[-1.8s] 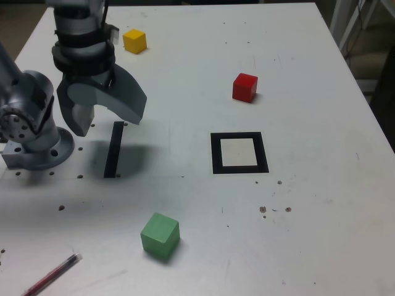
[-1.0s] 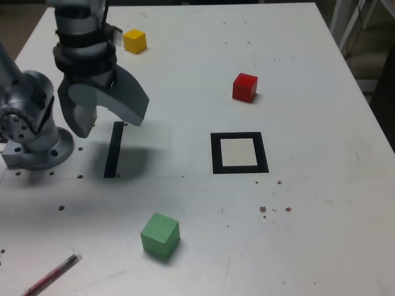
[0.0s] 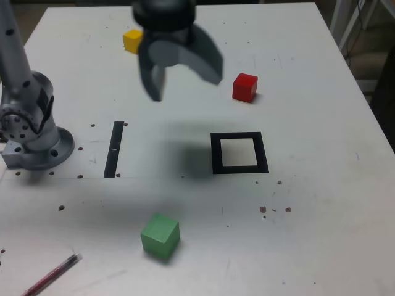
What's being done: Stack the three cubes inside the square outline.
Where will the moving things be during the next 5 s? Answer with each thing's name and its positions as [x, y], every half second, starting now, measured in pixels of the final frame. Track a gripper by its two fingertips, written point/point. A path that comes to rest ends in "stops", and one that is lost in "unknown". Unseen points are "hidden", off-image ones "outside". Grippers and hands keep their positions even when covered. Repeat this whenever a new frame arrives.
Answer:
red cube: [245, 88] [245, 88] [245, 88] [244, 87] [243, 87] [241, 87] [240, 84] [239, 90] [238, 119] [236, 134] [234, 141]
gripper: [223, 97]/[165, 92] [258, 86]/[204, 74] [259, 85]/[215, 68] [263, 99]/[226, 80] [263, 105]/[233, 90] [252, 97]/[235, 89] [246, 89]/[236, 84] [241, 98]/[231, 95] [236, 123]/[225, 121] [237, 138]/[226, 136] [261, 151]/[221, 145]

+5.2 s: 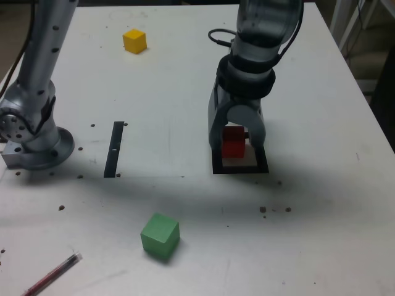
gripper: [270, 148]/[219, 140] [262, 111]/[208, 107] [228, 49]/[176, 47] outside/[147, 5] outside [145, 10]/[108, 11] [146, 28]/[113, 31] [147, 37]/[116, 39] [151, 40]/[123, 43] [151, 44]/[128, 46] [143, 45]/[129, 46]

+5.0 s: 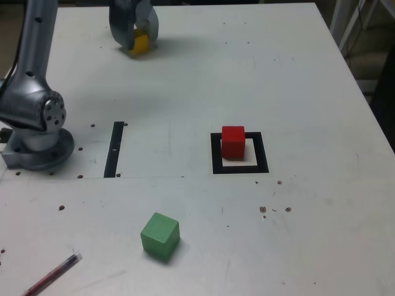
yellow cube: [138, 41] [143, 39] [159, 34] [195, 40] [225, 63] [228, 84] [229, 107] [233, 118] [232, 120] [236, 122] [235, 126]
gripper: [143, 45]/[129, 46] [143, 45]/[135, 46] [152, 35]/[145, 35] [198, 39]/[190, 37] [231, 69]/[222, 67] [227, 89]/[217, 86] [227, 112]/[217, 110] [230, 122]/[219, 119] [239, 129]/[218, 123] [262, 134]/[222, 124] [270, 133]/[217, 120]

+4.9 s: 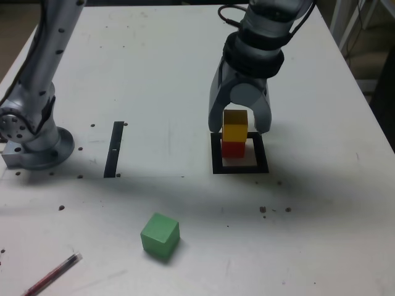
green cube: [160, 236] [160, 236] [160, 236] [160, 236] [160, 236] [160, 236] [156, 235] [156, 221] [187, 157] [214, 111] [219, 93]
gripper: [270, 137]/[218, 123] [264, 113]/[201, 99] [212, 174]/[146, 142] [185, 228]/[126, 195] [187, 251]/[133, 225] [162, 248]/[137, 236] [157, 245]/[141, 237] [154, 236]/[143, 231] [188, 159]/[176, 155] [221, 115]/[209, 112] [218, 101]/[207, 99]

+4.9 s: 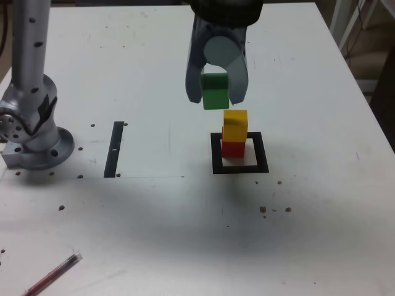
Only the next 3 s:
green cube: [215, 91] [235, 99] [235, 101] [237, 106] stops
gripper: [216, 99]/[206, 97] [234, 105]/[224, 103] [237, 106]/[225, 104] [253, 117]/[223, 111] [274, 120]/[218, 107] [259, 78]/[194, 72] [172, 97]/[112, 83]

